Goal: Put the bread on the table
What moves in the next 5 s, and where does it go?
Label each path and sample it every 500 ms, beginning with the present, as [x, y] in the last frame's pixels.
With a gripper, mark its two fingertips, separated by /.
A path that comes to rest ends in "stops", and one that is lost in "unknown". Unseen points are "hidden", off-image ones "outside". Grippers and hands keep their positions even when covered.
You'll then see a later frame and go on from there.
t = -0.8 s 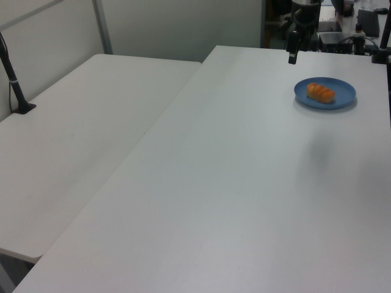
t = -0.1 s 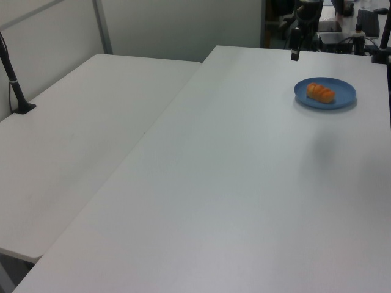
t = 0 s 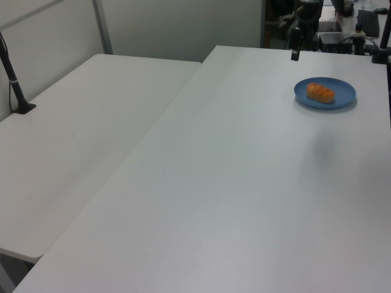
golden bread roll: [321, 93] [321, 93] [321, 93] [321, 93] [321, 93] [321, 93] [320, 92] [319, 74] [312, 62] [297, 64] [282, 84]
gripper: [306, 48]/[295, 60] [319, 41]/[306, 51] [332, 41]/[320, 52] [328, 64]/[315, 75] [325, 80]/[312, 91] [326, 89]/[316, 97] [321, 92]/[319, 94] [320, 74]/[318, 75] [313, 60]/[312, 61] [296, 64]/[295, 65] [281, 87]/[281, 89]

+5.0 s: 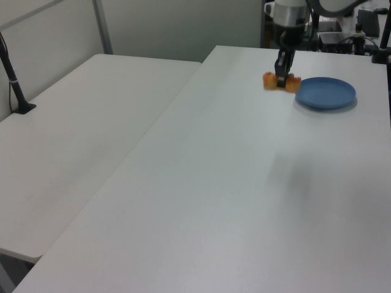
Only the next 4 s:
golden bread roll: [282, 82] [283, 119] [282, 185] [285, 226] [285, 222] stops
gripper: [282, 86]/[281, 88] [284, 123]/[283, 126] [283, 184]/[282, 188] [285, 226]/[284, 234] [285, 217]/[283, 241] [284, 212]/[281, 240] [284, 212]/[281, 240] [270, 170]/[263, 194] [277, 87]/[268, 106]

